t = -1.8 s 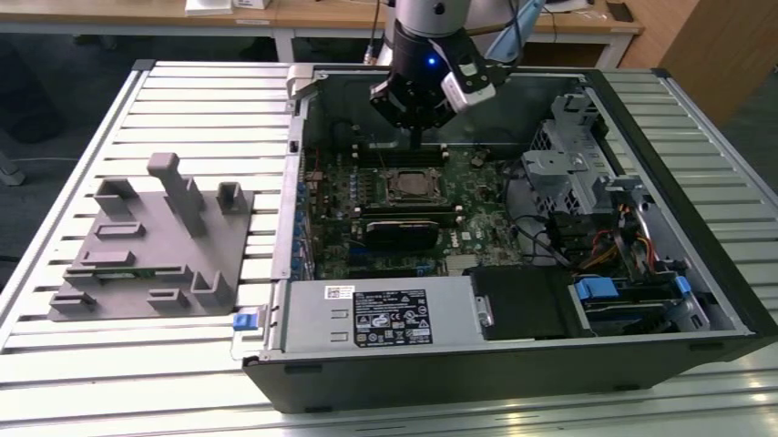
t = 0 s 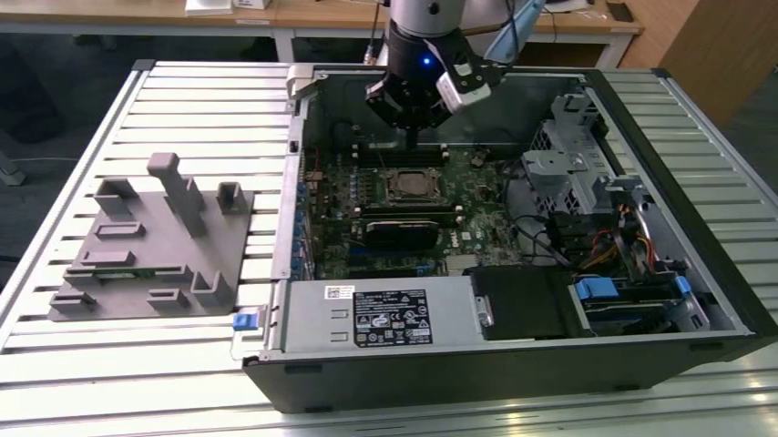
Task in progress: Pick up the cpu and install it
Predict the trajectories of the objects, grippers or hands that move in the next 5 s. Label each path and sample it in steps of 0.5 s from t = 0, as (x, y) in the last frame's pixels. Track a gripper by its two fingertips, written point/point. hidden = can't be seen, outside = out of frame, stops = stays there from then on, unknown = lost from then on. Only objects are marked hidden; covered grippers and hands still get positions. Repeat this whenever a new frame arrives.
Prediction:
gripper: (410, 151)/(410, 151) (402, 151)/(402, 151) (402, 151)/(402, 151) (401, 151)/(400, 151) (399, 151)/(399, 151) (397, 151)/(396, 151) (391, 150)/(391, 150) (390, 148)/(390, 148) (384, 148)/(384, 148) (381, 148)/(380, 148) (377, 148)/(376, 148)

